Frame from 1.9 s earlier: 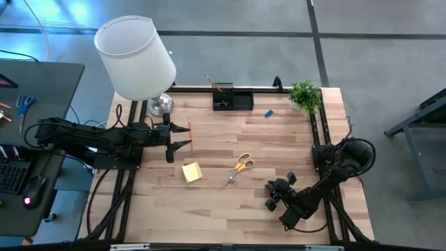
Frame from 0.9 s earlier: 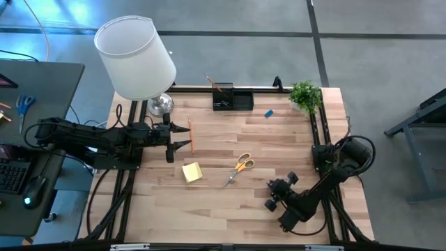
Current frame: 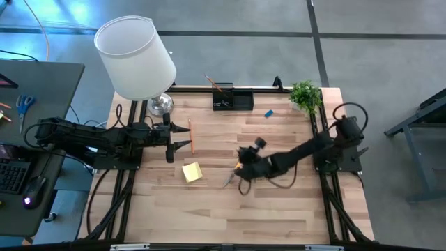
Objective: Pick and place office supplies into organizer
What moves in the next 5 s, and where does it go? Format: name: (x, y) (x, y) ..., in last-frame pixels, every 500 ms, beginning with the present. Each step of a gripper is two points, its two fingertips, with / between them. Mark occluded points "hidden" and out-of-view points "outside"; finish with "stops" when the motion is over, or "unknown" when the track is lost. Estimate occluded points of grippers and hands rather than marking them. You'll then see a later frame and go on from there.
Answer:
robot's right gripper: (237, 150)/(239, 148) (223, 123)/(224, 121) (226, 107)/(227, 105) (217, 105)/(218, 103) (217, 101)/(217, 99) (218, 100)/(219, 98) (219, 100)/(221, 96) (221, 111)/(223, 106) (229, 135)/(231, 130) (229, 134)/(232, 129) (228, 124)/(230, 119)

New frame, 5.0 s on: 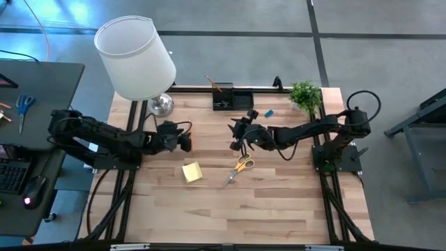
orange pencil: (191, 136) (191, 136) (191, 136) (191, 136) (192, 135) (192, 137) (192, 139) (192, 138) (192, 138) (193, 139) (209, 146)
robot's left gripper: (184, 130)/(191, 133) (187, 131)/(194, 133) (188, 134)/(196, 136) (190, 135)/(192, 135) (191, 135)/(192, 136) (191, 136)/(192, 137) (191, 138)/(193, 139) (190, 138)/(191, 138) (190, 138)/(191, 138) (192, 138)/(192, 138) (196, 134)/(196, 134)

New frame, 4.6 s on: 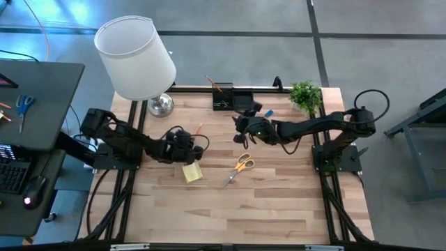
orange pencil: (193, 139) (215, 149) (227, 157) (230, 161) (229, 157) (227, 153) (226, 152) (228, 151) stops
robot's left gripper: (194, 138)/(194, 138) (197, 134)/(197, 134) (199, 139)/(199, 139) (202, 147)/(202, 147) (202, 147)/(202, 147) (202, 147)/(202, 147) (206, 147)/(206, 148) (212, 151)/(211, 152) (214, 148)/(214, 158) (217, 144)/(217, 155) (218, 145)/(219, 156)
robot's right gripper: (232, 116)/(234, 112) (228, 128)/(229, 123) (239, 144)/(239, 138) (239, 152)/(237, 147) (240, 153)/(238, 148) (238, 152)/(238, 152) (237, 150)/(237, 150) (242, 147)/(242, 147) (248, 152)/(248, 152) (250, 148)/(250, 145) (249, 151)/(249, 148)

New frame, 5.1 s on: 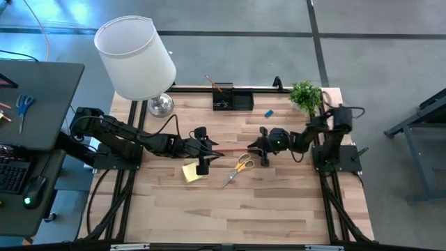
orange pencil: (231, 150) (231, 150) (231, 150) (231, 144) (226, 142) (223, 145) stops
robot's left gripper: (218, 145)/(219, 156) (218, 145)/(219, 156) (218, 145)/(219, 156) (216, 138)/(216, 149) (214, 139)/(214, 150) (215, 144)/(214, 155) (214, 139)/(214, 150) (214, 144)/(214, 145) stops
robot's right gripper: (247, 151)/(247, 148) (246, 153)/(246, 150) (246, 151)/(246, 150) (245, 146)/(245, 146) (238, 144)/(238, 143) (231, 145)/(231, 145) stops

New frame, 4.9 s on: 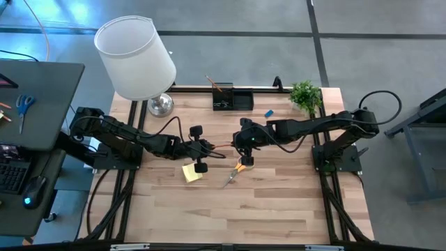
orange pencil: (222, 146) (224, 149) (222, 150) (221, 152) (221, 152) (221, 153) (221, 154) (221, 155) (221, 154) (220, 148) (220, 128)
robot's left gripper: (214, 146)/(214, 146) (215, 151)/(215, 151) (216, 157)/(216, 157) (216, 157)/(216, 157) (216, 157)/(216, 157) (216, 158)/(216, 158) (216, 159)/(216, 159) (216, 159)/(216, 159) (216, 157)/(216, 159) (215, 149)/(215, 158) (199, 135)/(201, 145)
robot's right gripper: (232, 146)/(232, 145) (233, 151)/(233, 142) (235, 152)/(234, 143) (223, 157)/(221, 149) (224, 162)/(220, 152) (223, 162)/(220, 154) (220, 163)/(218, 157) (218, 158)/(218, 158) (218, 157)/(218, 156) (217, 149)/(217, 149) (214, 123)/(214, 123)

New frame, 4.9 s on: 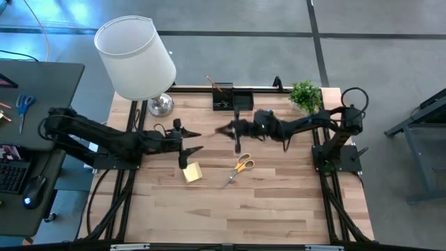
orange pencil: (220, 132) (223, 113) (227, 94) (229, 85) stops
robot's left gripper: (202, 136)/(204, 146) (198, 140)/(199, 148) (200, 146)/(200, 151) (200, 147)/(200, 151) (199, 147)/(200, 152) (200, 148)/(200, 152) (202, 148)/(203, 153) (202, 148)/(203, 153) (202, 152)/(202, 157) stops
robot's right gripper: (215, 131)/(215, 131) (214, 87)/(214, 87) (227, 70)/(227, 70) (226, 76)/(226, 75) (224, 77)/(227, 72) (216, 102)/(216, 96) (224, 122)/(224, 119) (229, 133)/(229, 130) (230, 148)/(229, 145) (231, 154)/(231, 152) (231, 154)/(230, 152)

